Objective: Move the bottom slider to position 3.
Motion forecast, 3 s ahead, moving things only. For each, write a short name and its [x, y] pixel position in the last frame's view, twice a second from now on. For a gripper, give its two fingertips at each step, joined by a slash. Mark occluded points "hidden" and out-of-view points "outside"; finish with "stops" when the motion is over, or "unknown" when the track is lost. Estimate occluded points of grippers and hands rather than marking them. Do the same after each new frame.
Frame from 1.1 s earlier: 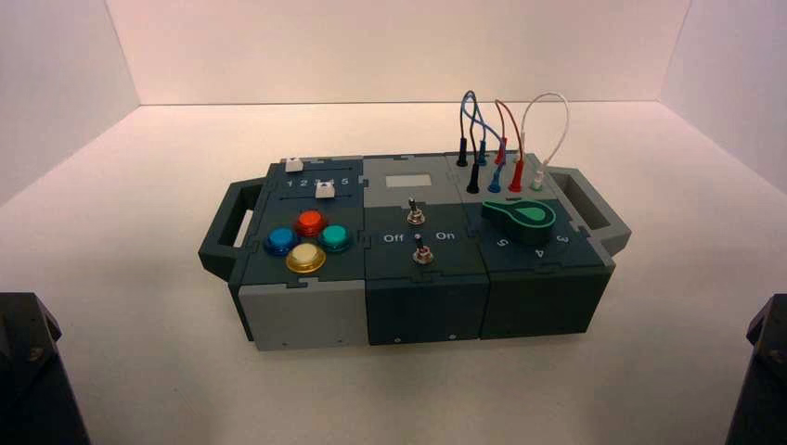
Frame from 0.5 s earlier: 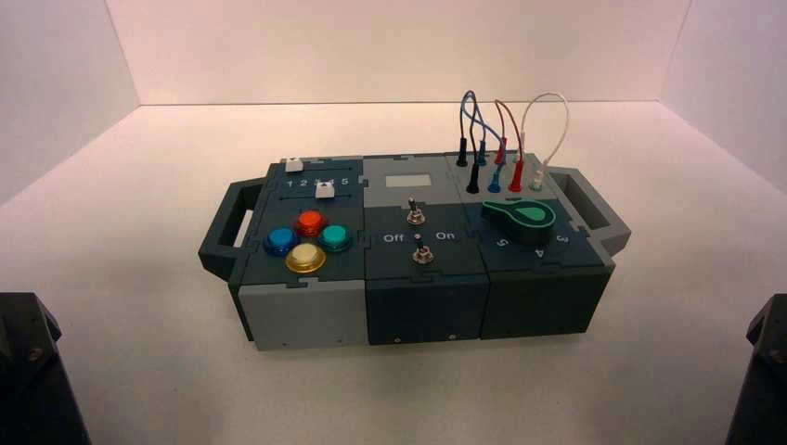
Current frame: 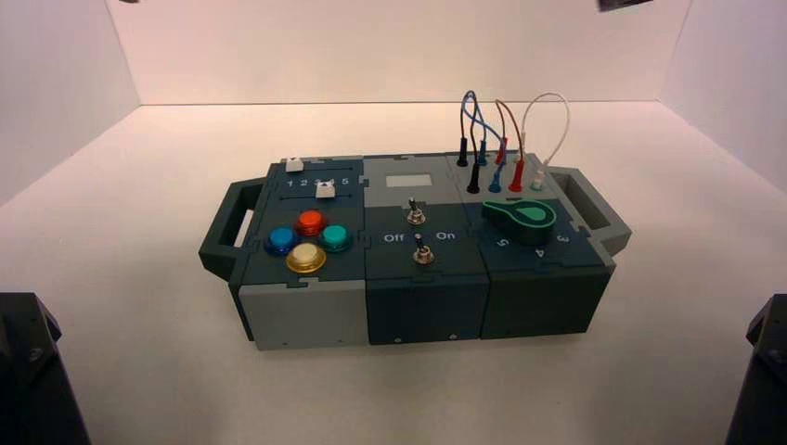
left gripper: [135, 1]/[130, 1] [173, 48]/[168, 51] [203, 85]/[198, 91] stops
right gripper: [599, 9]/[603, 11] [523, 60]/[527, 63] [454, 107]/[458, 110] [412, 138]/[417, 140] [371, 169]/[375, 170] [343, 190]/[348, 190] [337, 196]/[342, 196]

